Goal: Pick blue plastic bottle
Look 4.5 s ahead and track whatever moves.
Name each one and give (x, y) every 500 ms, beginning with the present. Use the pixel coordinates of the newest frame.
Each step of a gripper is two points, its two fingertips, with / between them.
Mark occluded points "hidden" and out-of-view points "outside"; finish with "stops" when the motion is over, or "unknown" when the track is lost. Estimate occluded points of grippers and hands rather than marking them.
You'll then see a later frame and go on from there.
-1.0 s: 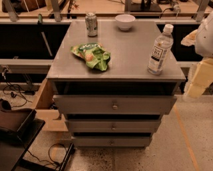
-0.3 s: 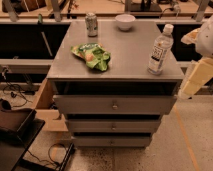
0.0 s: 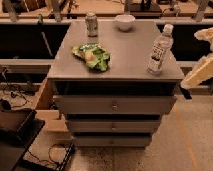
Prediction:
robot gripper: (183, 85)/(196, 35) (177, 74)/(196, 36) (171, 67)/(190, 41) (169, 67)/(187, 41) (165, 66)/(181, 41) (159, 65)/(173, 41) (152, 64)/(165, 43) (148, 60)/(159, 45) (146, 59)/(154, 47) (146, 58)/(153, 47)

